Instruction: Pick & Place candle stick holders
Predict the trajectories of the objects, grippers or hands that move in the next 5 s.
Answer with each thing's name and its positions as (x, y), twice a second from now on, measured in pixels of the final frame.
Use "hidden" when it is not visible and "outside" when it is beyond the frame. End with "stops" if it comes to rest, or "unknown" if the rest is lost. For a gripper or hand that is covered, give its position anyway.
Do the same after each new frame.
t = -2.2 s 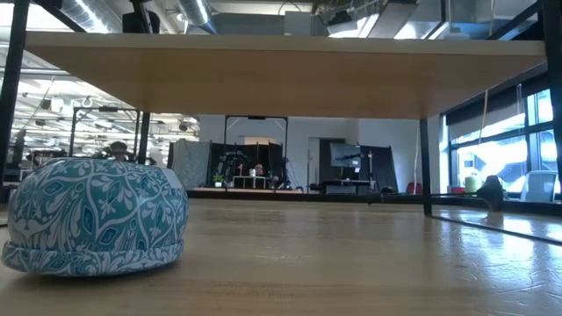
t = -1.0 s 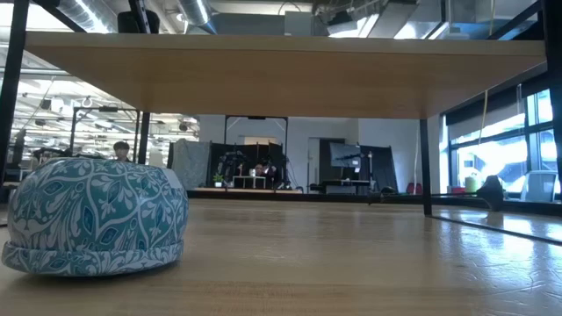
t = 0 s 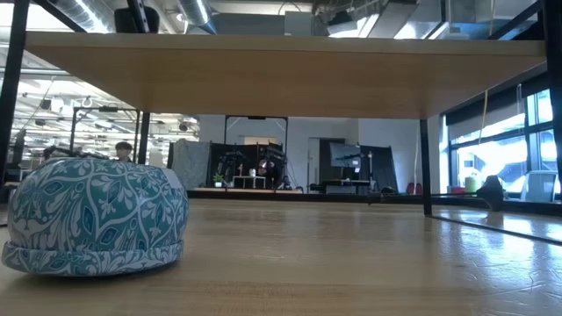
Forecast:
wooden shelf with black metal frame: (286, 95) (286, 95) (286, 95) (281, 97) (274, 99) stops

